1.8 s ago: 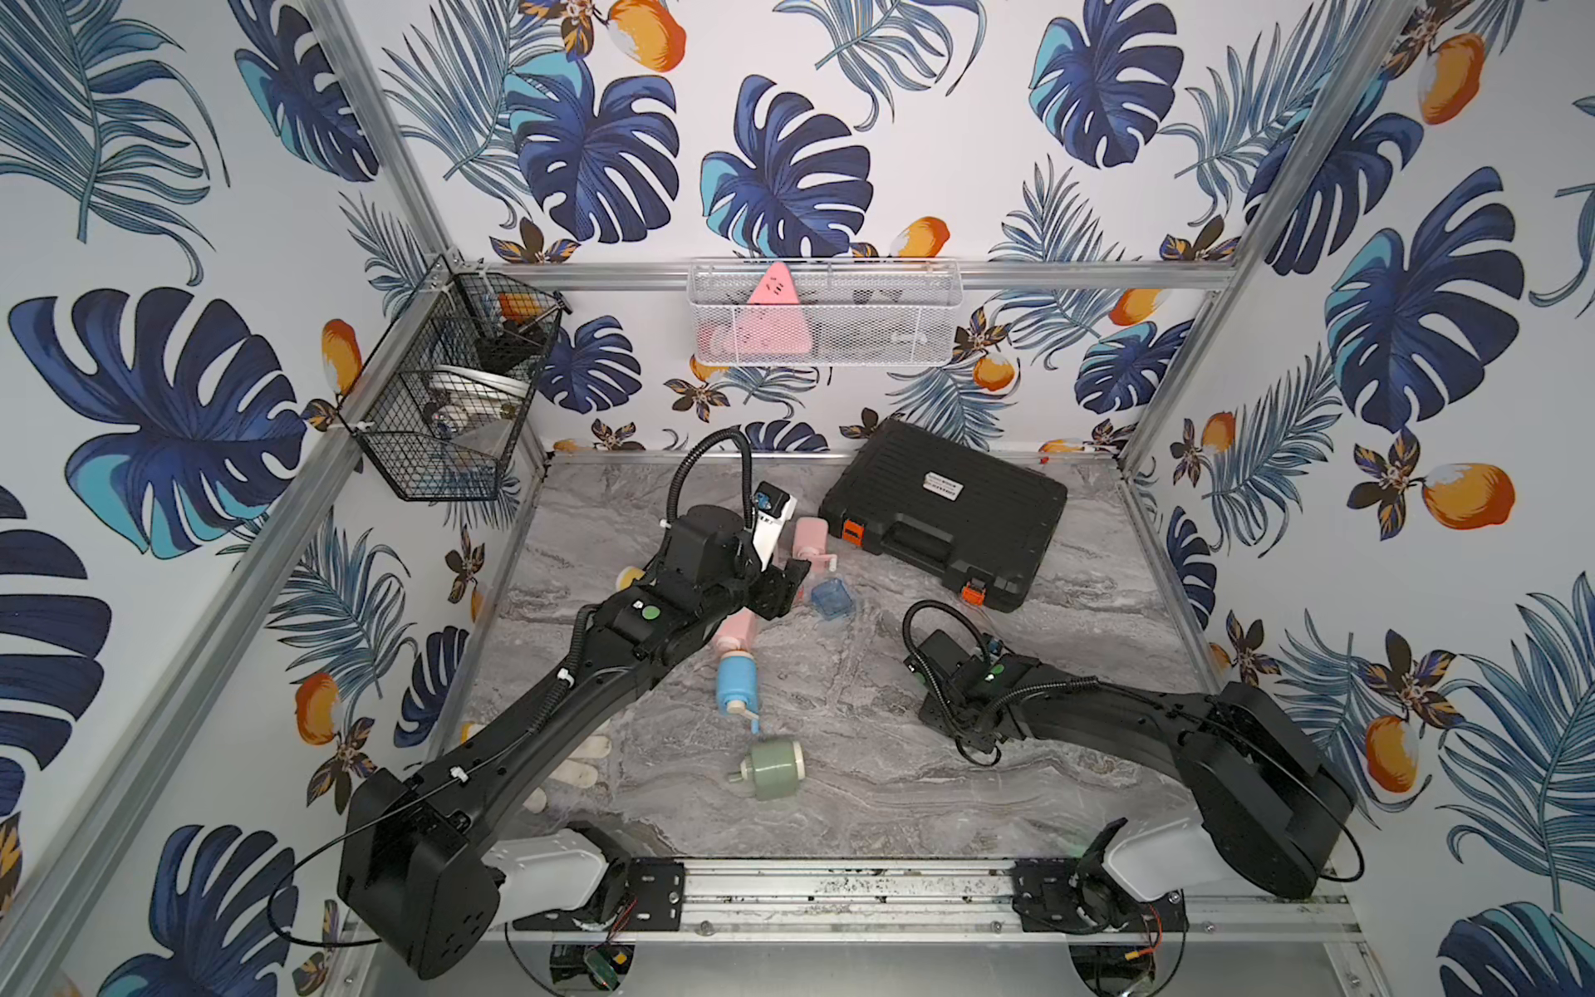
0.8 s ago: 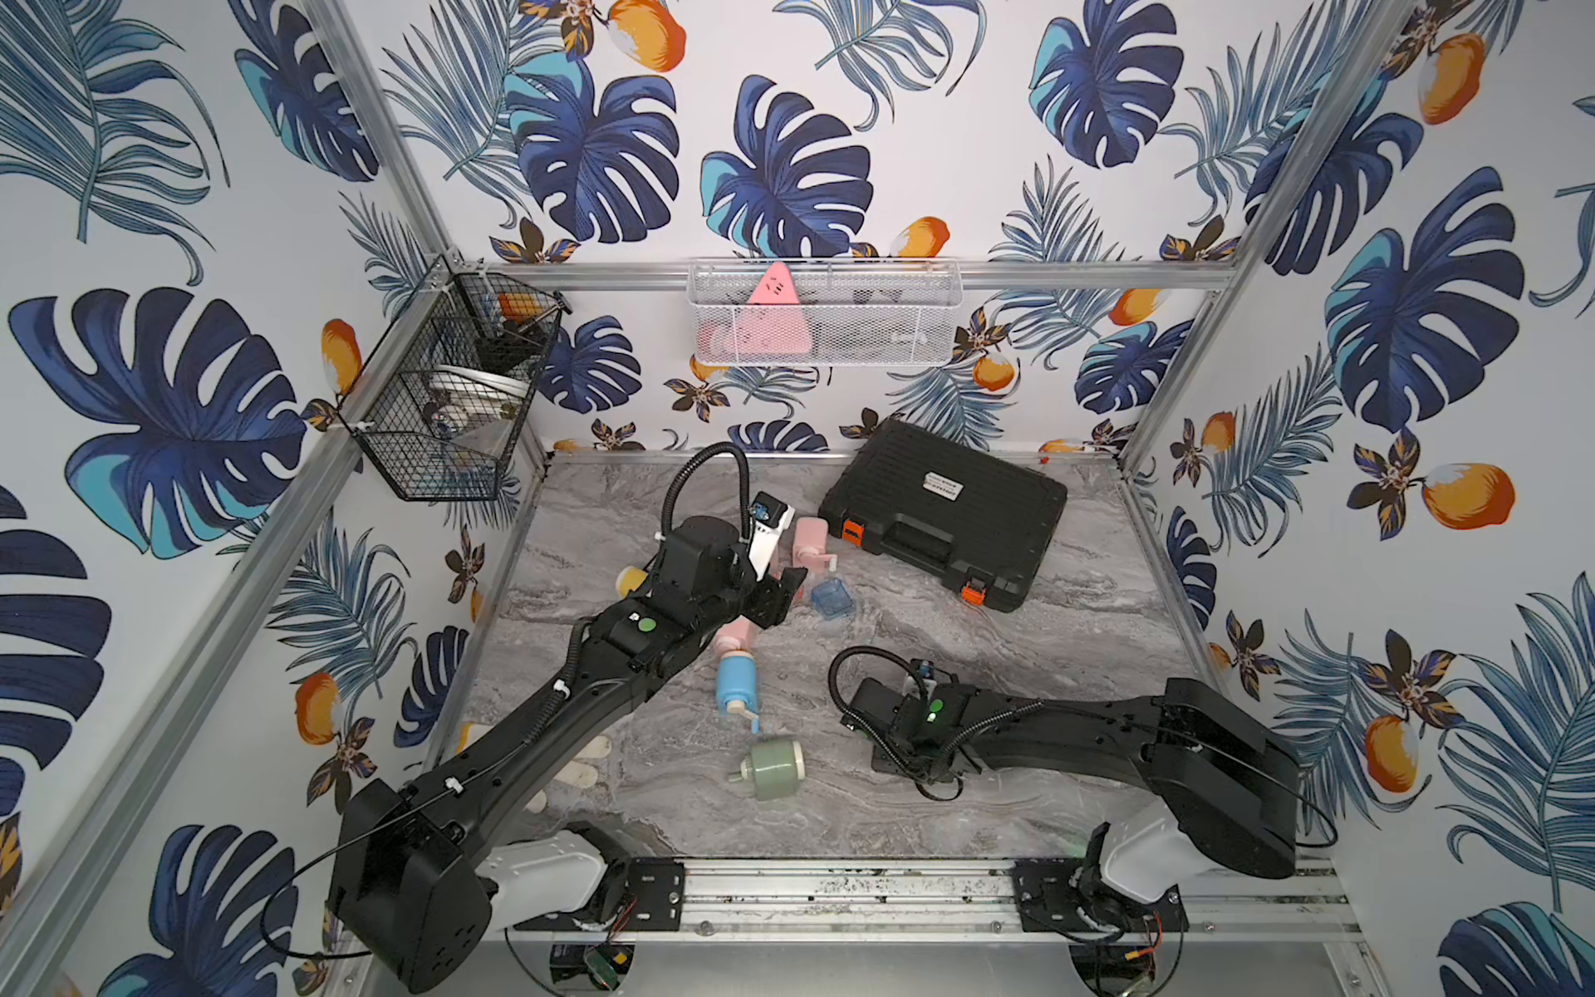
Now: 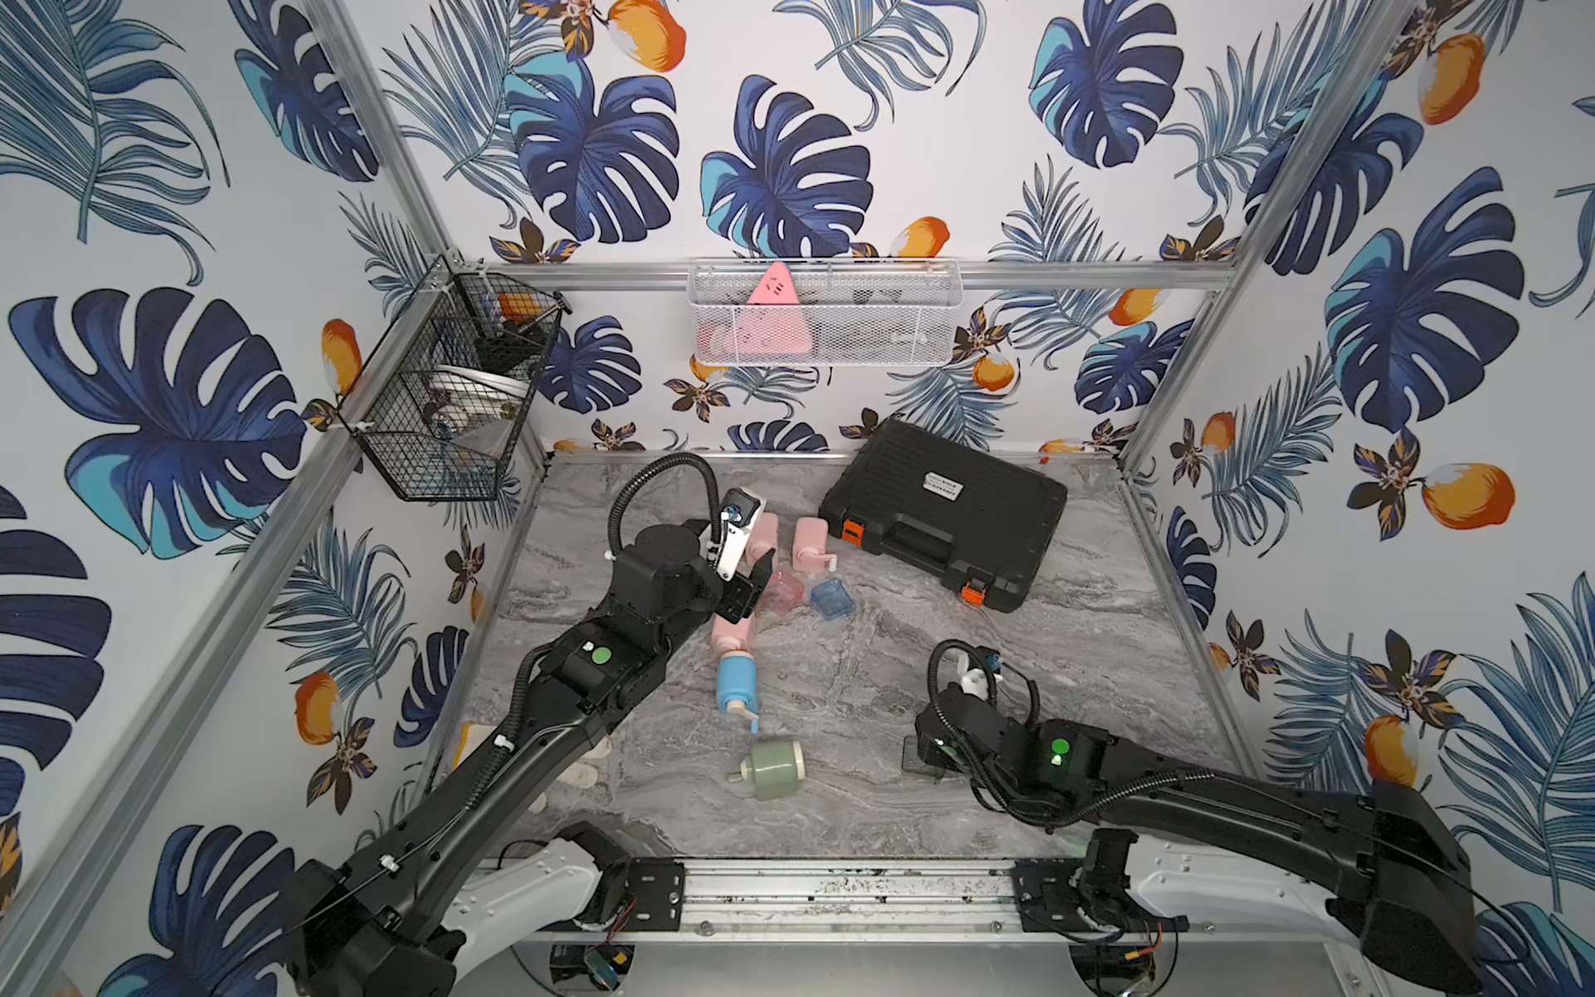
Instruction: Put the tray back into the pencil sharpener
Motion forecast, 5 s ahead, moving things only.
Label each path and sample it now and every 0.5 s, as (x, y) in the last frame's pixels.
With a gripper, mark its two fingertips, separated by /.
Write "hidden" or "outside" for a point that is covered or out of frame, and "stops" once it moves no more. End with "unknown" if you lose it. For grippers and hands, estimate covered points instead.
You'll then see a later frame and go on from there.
green pencil sharpener: (775, 768) (775, 768) (775, 768) (775, 768) (775, 768) (775, 768) (817, 758) (855, 755) stops
left gripper: (773, 556)/(760, 546) (788, 678)/(785, 638) (770, 775)/(775, 735) (769, 783)/(774, 737) (768, 792)/(773, 739) (768, 795)/(773, 740) (810, 781)/(812, 732) (846, 776)/(846, 728) stops
right gripper: (922, 760)/(925, 738) (945, 755)/(940, 733) (960, 755)/(954, 735) (962, 754)/(957, 735) (964, 753)/(959, 735) (966, 753)/(961, 735) (969, 755)/(964, 739) (956, 759)/(953, 744) (942, 758)/(940, 745) (927, 758)/(925, 745) (912, 758)/(910, 745)

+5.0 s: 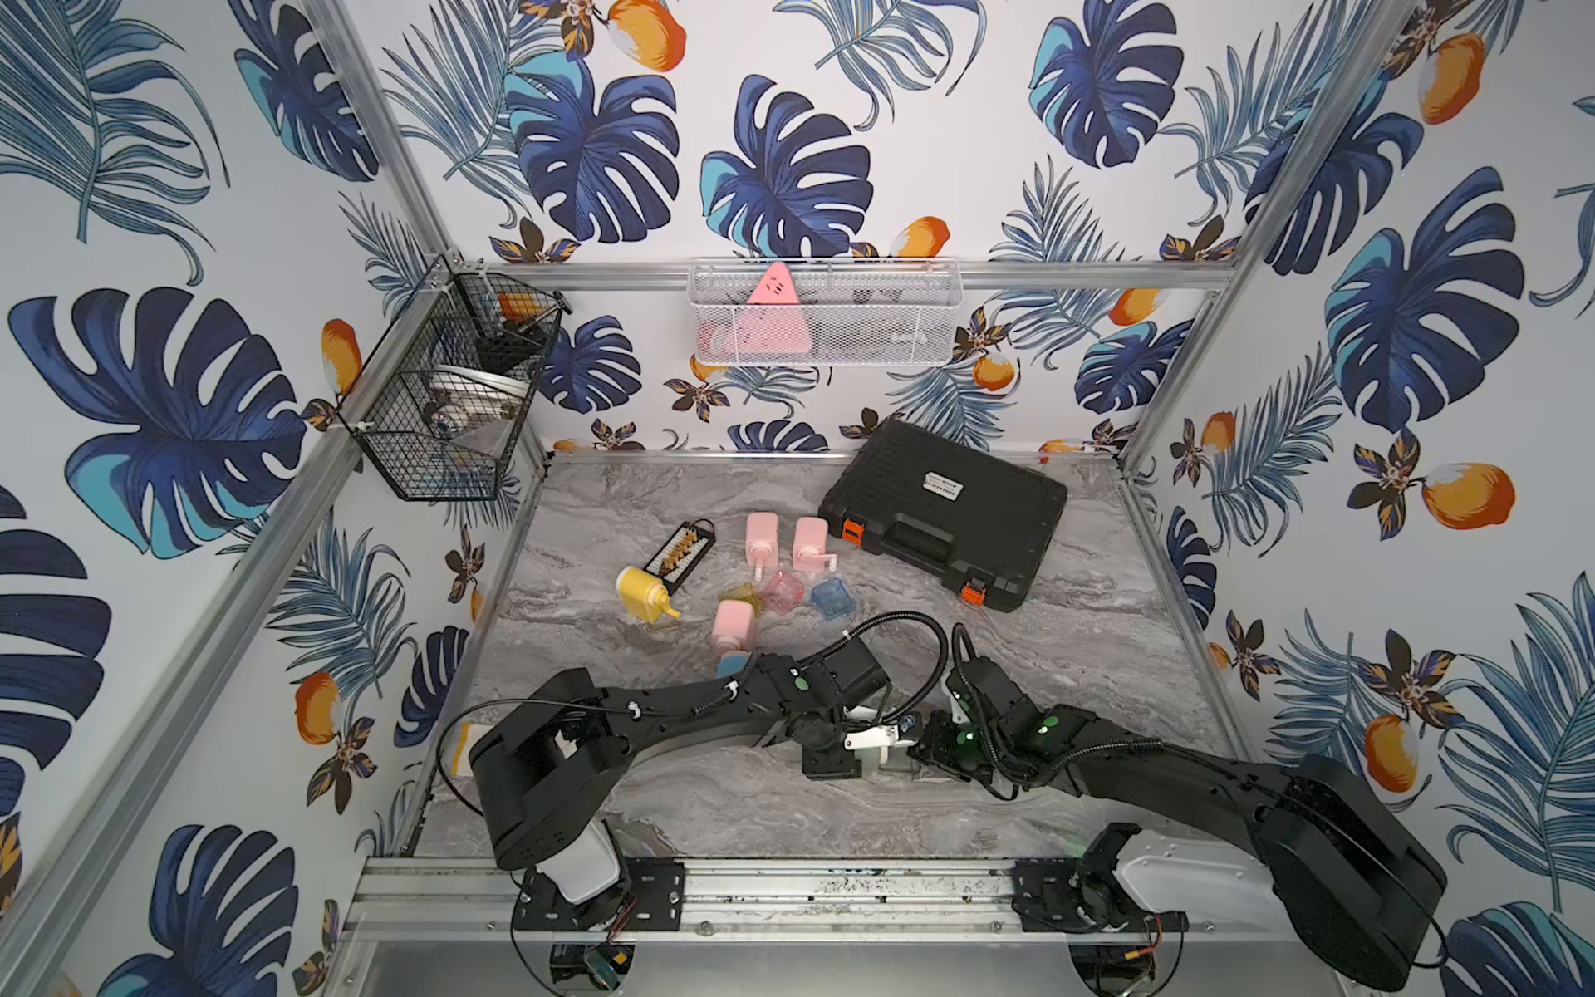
green pencil sharpener: (852, 753) (852, 753) (852, 753) (852, 753) (852, 753) (852, 753) (864, 730) (842, 626) hidden hidden hidden
left gripper: (840, 778)/(840, 728) (840, 778)/(840, 728) (840, 778)/(840, 728) (840, 778)/(840, 728) (841, 778)/(841, 728) (842, 779)/(842, 728) (857, 759)/(849, 709) (847, 656)/(822, 614) (779, 568)/(745, 548) (744, 543)/(707, 537) (743, 538)/(705, 536)
right gripper: (912, 758)/(910, 745) (907, 754)/(904, 742) (909, 745)/(907, 733) (909, 746)/(907, 734) (904, 751)/(902, 738) (900, 752)/(897, 740) (931, 738)/(927, 724) (969, 723)/(964, 706) stops

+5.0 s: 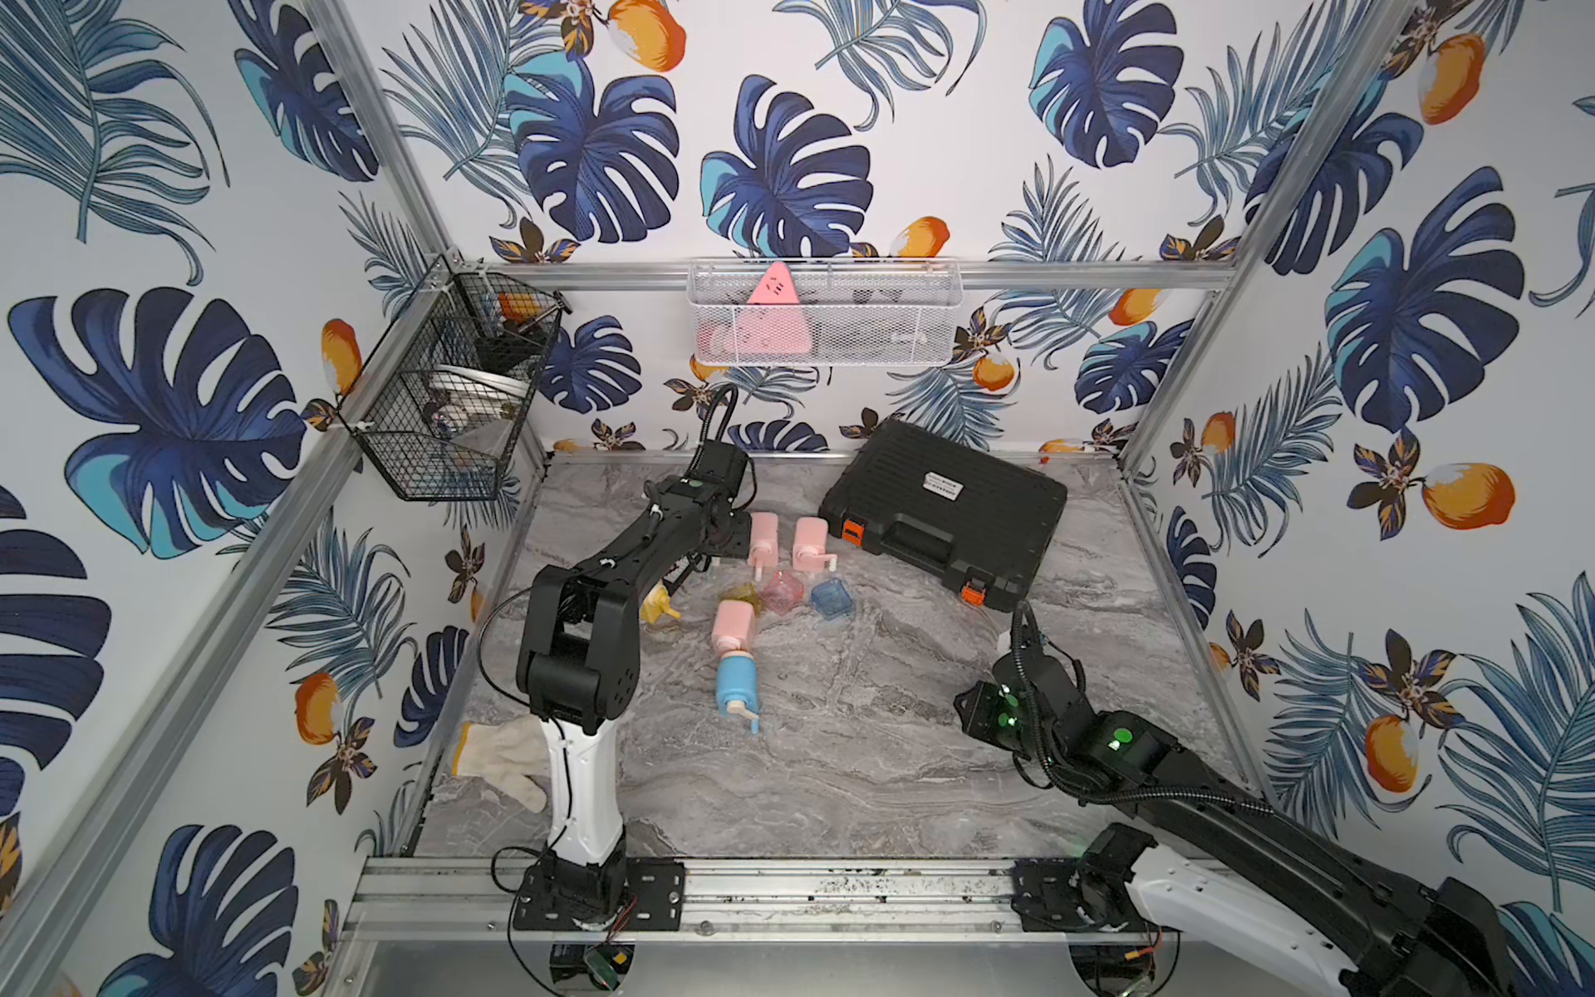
left gripper: (743, 538)/(705, 536) (744, 542)/(705, 539) (747, 543)/(705, 541) (748, 537)/(705, 533) (742, 534)/(725, 515) (735, 548)/(730, 521) (733, 548)/(728, 521) (720, 546)/(715, 521) (713, 541)/(708, 518) stops
right gripper: (962, 718)/(957, 700) (960, 718)/(955, 700) (960, 718)/(954, 700) (960, 718)/(954, 700) (952, 716)/(944, 698) (909, 691)/(902, 668) (852, 636)/(847, 603) (820, 618)/(810, 591) (815, 618)/(805, 593) (817, 620)/(807, 595) (844, 669)/(840, 647)

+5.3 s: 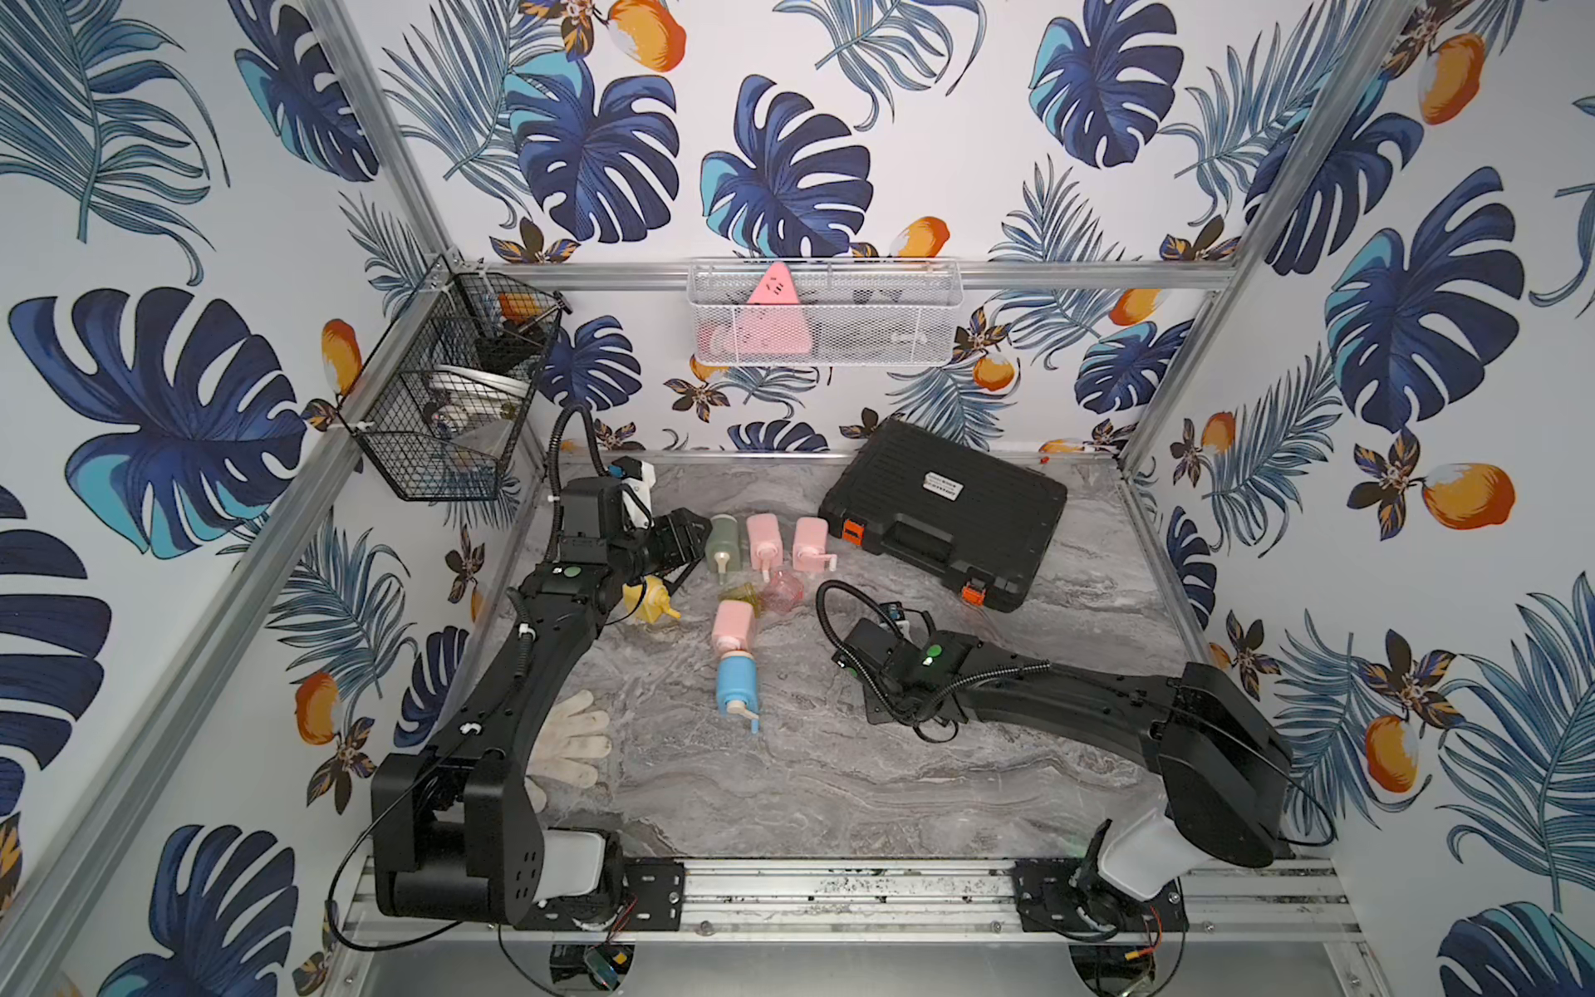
left gripper: (705, 536)/(700, 518) (705, 536)/(700, 518) (707, 537)/(702, 520) (710, 540)/(705, 522) (730, 567)/(726, 544) (757, 621)/(746, 595) (767, 685)/(720, 677) (773, 705)/(718, 693) (764, 702)/(718, 692) (760, 698)/(718, 690) (768, 710)/(727, 699)
right gripper: (870, 718)/(872, 698) (872, 724)/(880, 704) (895, 728)/(896, 703) (905, 734)/(904, 702) (907, 736)/(910, 700) (923, 732)/(925, 695) stops

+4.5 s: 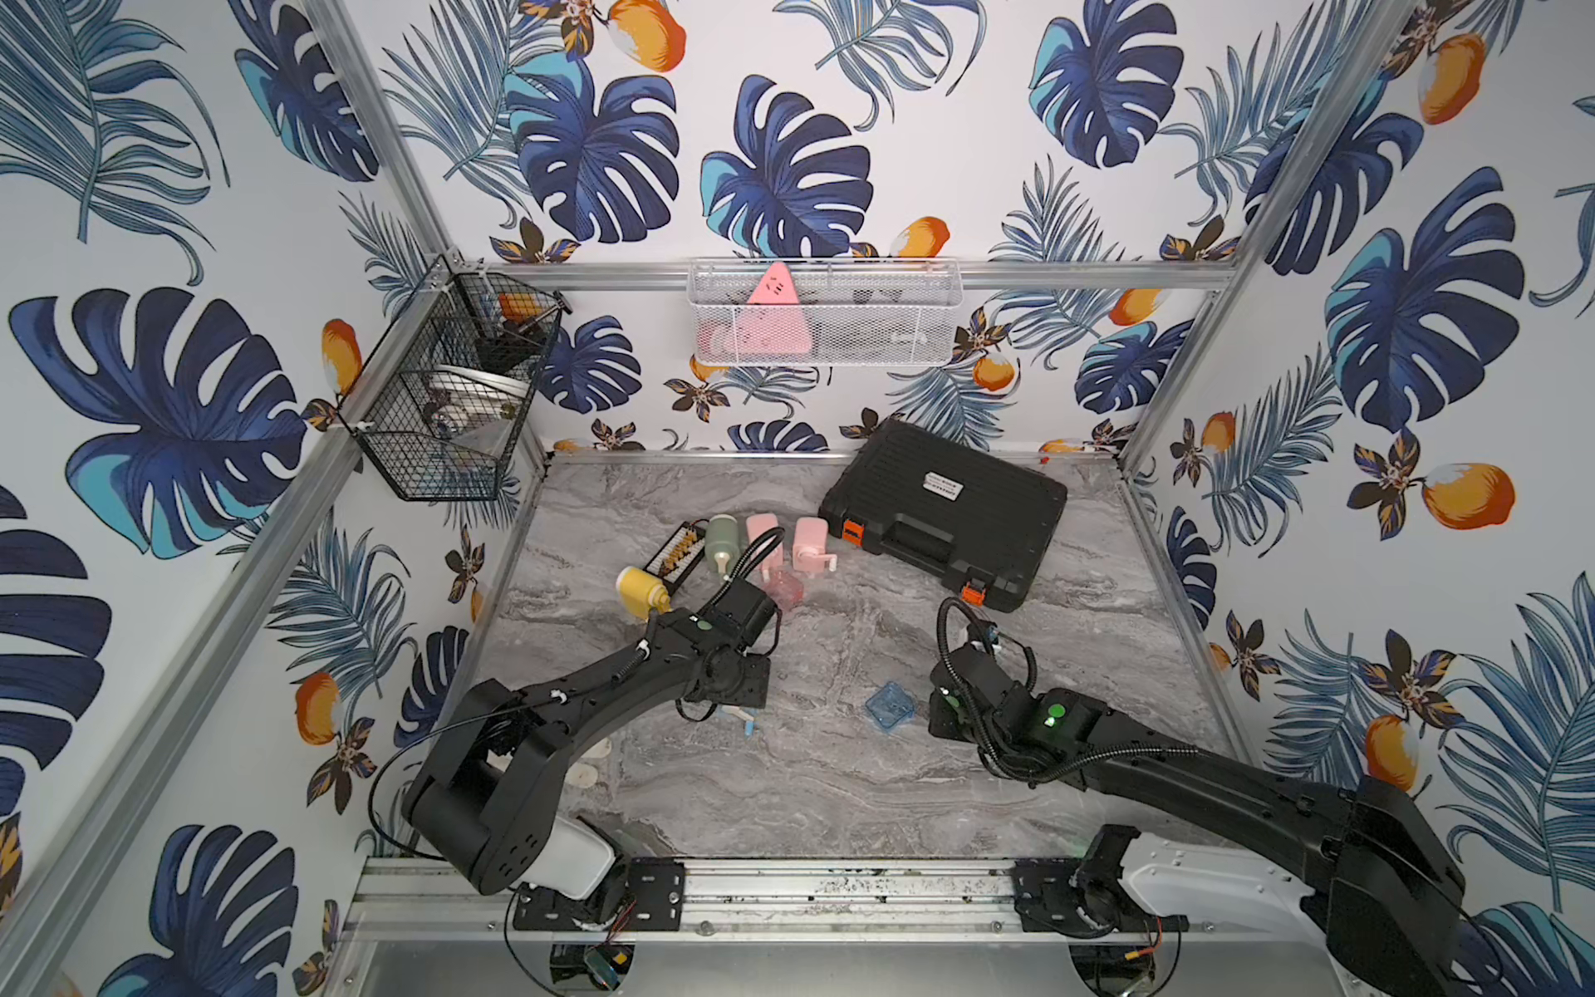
blue pencil sharpener: (740, 690) (750, 701) (765, 709) (794, 690) (812, 689) (823, 702) (827, 709) (827, 712) (826, 716) (826, 724) (830, 738)
left gripper: (760, 698)/(718, 690) (768, 710)/(727, 699) (780, 720)/(743, 702) (802, 710)/(770, 681) (813, 714)/(786, 678) (818, 727)/(796, 687) (820, 735)/(800, 692) (818, 739)/(800, 694) (816, 742)/(800, 698) (816, 748)/(801, 703) (820, 761)/(805, 716)
right gripper: (932, 730)/(932, 705) (931, 729)/(931, 704) (931, 724)/(931, 700) (942, 712)/(939, 693) (940, 703)/(936, 687) (929, 694)/(926, 680) (913, 685)/(911, 673) (901, 687)/(899, 675) (904, 696)/(901, 683) (911, 706)/(909, 693) (905, 719)/(903, 707)

